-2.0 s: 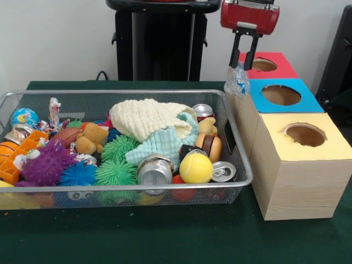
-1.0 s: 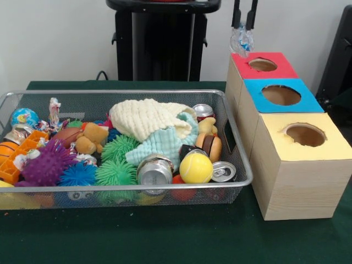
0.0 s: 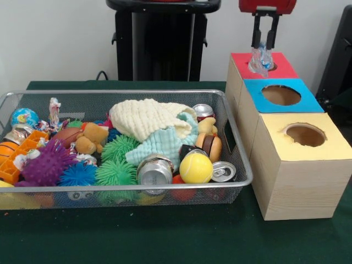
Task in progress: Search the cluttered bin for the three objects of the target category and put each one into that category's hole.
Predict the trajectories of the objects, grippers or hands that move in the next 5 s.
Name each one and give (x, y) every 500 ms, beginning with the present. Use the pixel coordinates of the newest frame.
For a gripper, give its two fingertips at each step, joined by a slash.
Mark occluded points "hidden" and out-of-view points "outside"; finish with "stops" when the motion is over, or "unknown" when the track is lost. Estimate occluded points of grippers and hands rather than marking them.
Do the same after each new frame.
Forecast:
crumpled clear and blue plastic wrapper: (261, 60) (267, 69) (270, 74) (272, 80) (270, 83) stops
gripper: (263, 46)/(258, 46) (271, 55)/(266, 55) (275, 60)/(270, 60) (277, 67)/(271, 66) (274, 69)/(269, 69) stops

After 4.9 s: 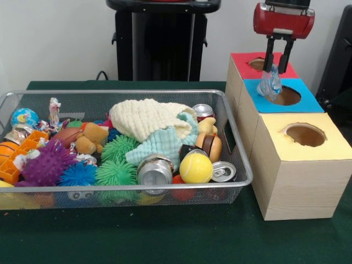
gripper: (275, 70)/(270, 70) (274, 71)/(269, 70) (276, 72)/(264, 70) (278, 72)/(257, 69) (278, 72)/(258, 68) (282, 73)/(261, 71) (284, 81)/(263, 80) (282, 72)/(260, 70) (287, 63)/(266, 62) (279, 79)/(257, 77) (244, 87)/(222, 84)

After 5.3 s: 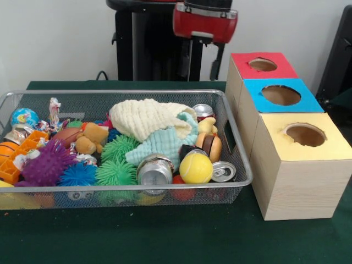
gripper: (209, 77)/(186, 74) (196, 64)/(173, 62) (208, 68)/(185, 67) (199, 71)/(177, 70) (183, 78)/(161, 78) (179, 86)/(157, 87) (175, 92)/(153, 92) (173, 97)/(150, 96) (176, 105)/(154, 105) (178, 106)/(156, 106) (180, 106)/(158, 106)

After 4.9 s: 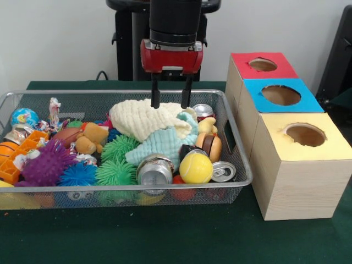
gripper: (179, 106)/(157, 106) (180, 106)/(158, 106) (180, 110)/(158, 111) (178, 124)/(156, 124) (180, 126)/(158, 126) (185, 129)/(164, 130) (188, 134)/(167, 135) (187, 142)/(166, 143) (184, 144)/(163, 144) (167, 144)/(146, 144) (155, 147)/(134, 147)

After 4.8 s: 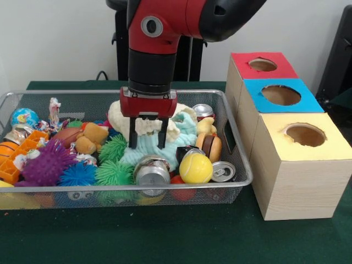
crushed black and red can: (191, 157) (191, 157) (196, 156) (212, 161) (219, 163) stops
gripper: (156, 147)/(135, 147) (153, 148)/(133, 148) (164, 151)/(143, 151) (200, 155)/(181, 156) (199, 161)/(180, 161) (184, 167)/(165, 167) (181, 165)/(162, 165) (171, 162)/(152, 162) (181, 158)/(161, 158) (185, 157)/(164, 157) (175, 157)/(154, 156)

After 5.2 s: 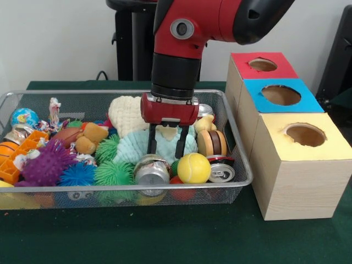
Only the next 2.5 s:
gripper: (174, 156)/(154, 156) (177, 152)/(157, 151) (187, 151)/(167, 151) (195, 149)/(177, 150) (206, 147)/(188, 148) (206, 147)/(188, 148)

